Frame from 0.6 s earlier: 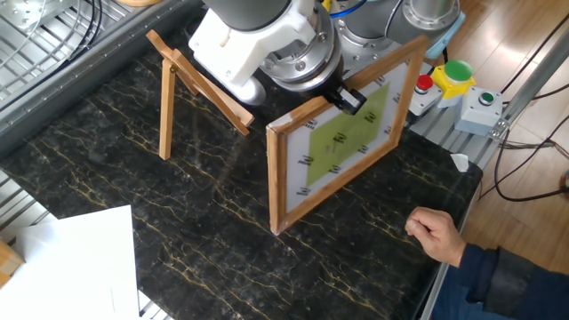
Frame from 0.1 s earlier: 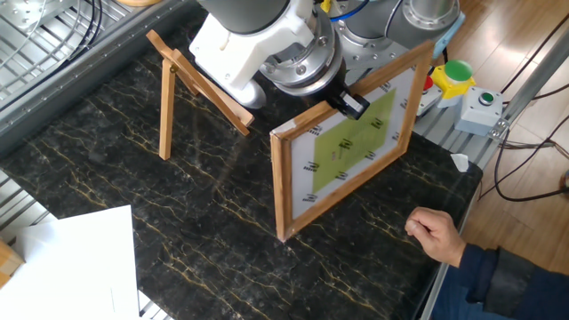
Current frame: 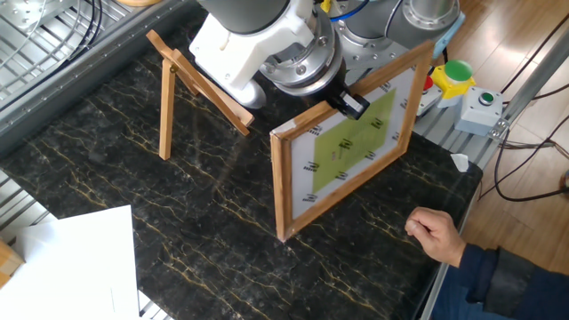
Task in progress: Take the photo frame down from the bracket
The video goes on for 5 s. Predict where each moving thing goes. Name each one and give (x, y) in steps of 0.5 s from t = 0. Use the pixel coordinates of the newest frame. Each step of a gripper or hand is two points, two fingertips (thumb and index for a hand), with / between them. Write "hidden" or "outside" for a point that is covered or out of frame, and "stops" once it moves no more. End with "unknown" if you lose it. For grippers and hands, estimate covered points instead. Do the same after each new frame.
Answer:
wooden photo frame: (349, 142) (354, 142) (359, 142) (364, 143) (369, 144) (372, 145) (376, 145) (379, 146) (384, 151) stops
black robot gripper: (353, 116)/(344, 108) (358, 116)/(349, 107) (363, 116)/(354, 107) (367, 116)/(358, 107) (371, 119)/(361, 110) (374, 121)/(364, 111) (377, 122)/(367, 113) (380, 123)/(370, 114) (383, 126)/(373, 117) (383, 128)/(374, 119) (385, 130)/(369, 117)
human hand: (409, 223)/(408, 233) (409, 224)/(408, 233) (408, 224)/(408, 234) (408, 224)/(408, 234) (408, 224)/(408, 234) (408, 224)/(408, 234) (408, 225)/(408, 234) (407, 225)/(408, 234) (409, 228)/(410, 236) (410, 234)/(412, 239) (409, 236)/(413, 240)

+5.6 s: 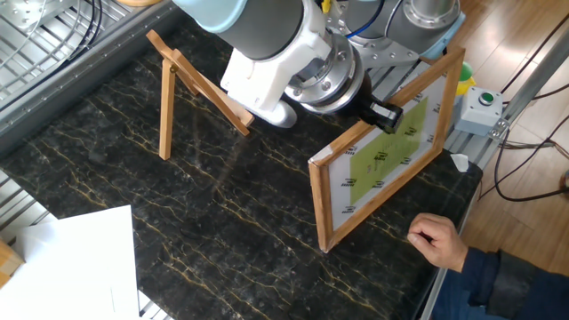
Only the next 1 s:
black robot gripper: (389, 131)/(365, 113) (401, 123)/(370, 102) (368, 91)/(339, 69)

